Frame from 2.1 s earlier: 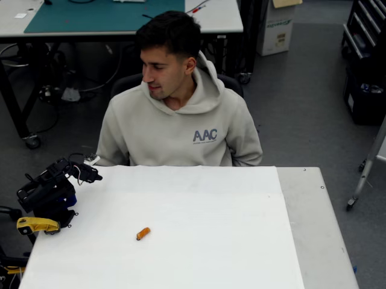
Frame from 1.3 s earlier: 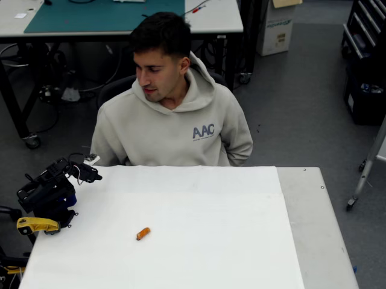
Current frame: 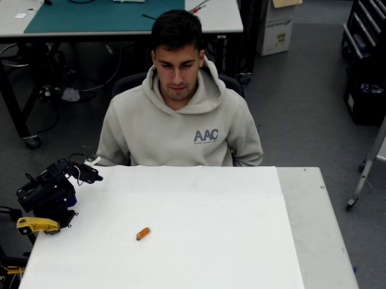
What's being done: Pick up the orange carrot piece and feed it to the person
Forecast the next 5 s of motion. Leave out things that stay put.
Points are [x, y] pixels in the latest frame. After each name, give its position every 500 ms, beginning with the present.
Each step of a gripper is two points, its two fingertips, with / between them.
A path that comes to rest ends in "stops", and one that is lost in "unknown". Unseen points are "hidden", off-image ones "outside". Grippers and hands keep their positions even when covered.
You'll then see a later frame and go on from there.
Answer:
gripper: [104, 179]/[104, 179] [103, 178]/[103, 178] [103, 178]/[103, 178] [107, 173]/[107, 173] [123, 173]/[123, 173] [132, 190]/[132, 190] [139, 209]/[139, 209] [140, 223]/[140, 223] [141, 228]/[141, 228] [141, 227]/[141, 227] [138, 229]/[138, 229]

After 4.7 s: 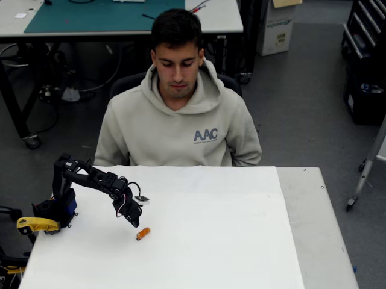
orange carrot piece: [144, 233] [144, 233] [144, 233] [144, 233] [144, 233] [143, 233] [145, 228] [154, 208] [163, 187] [173, 164] [182, 142]
gripper: [139, 228]/[139, 228] [137, 230]/[137, 230] [137, 230]/[140, 234] [138, 230]/[142, 236] [140, 236]/[145, 242] [141, 236]/[143, 239] [141, 236]/[143, 238] [144, 231]/[146, 233] [156, 203]/[159, 204] [175, 165]/[177, 165] [187, 144]/[188, 142]

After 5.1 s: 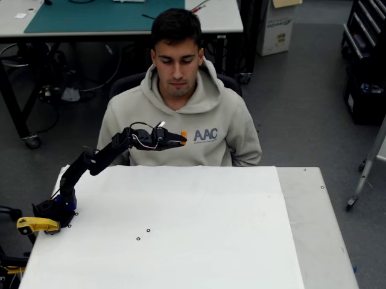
orange carrot piece: [183, 138] [177, 115] [175, 101] [173, 98] [173, 98] [170, 95] [170, 93] [170, 92] [171, 91] stops
gripper: [187, 140]/[188, 138] [184, 119]/[184, 116] [185, 111]/[184, 108] [177, 98]/[174, 95] [177, 98]/[175, 96] [174, 95]/[171, 92] [172, 93]/[170, 90] [178, 100]/[172, 92] [182, 104]/[178, 99] [181, 104]/[181, 104] [185, 110]/[185, 110]

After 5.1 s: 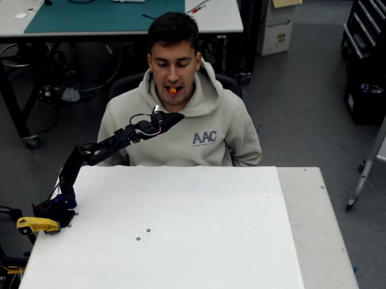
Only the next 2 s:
gripper: [184, 113]/[184, 113] [171, 132]/[171, 132] [145, 146]/[145, 146] [122, 162]/[122, 162] [104, 173]/[104, 173]

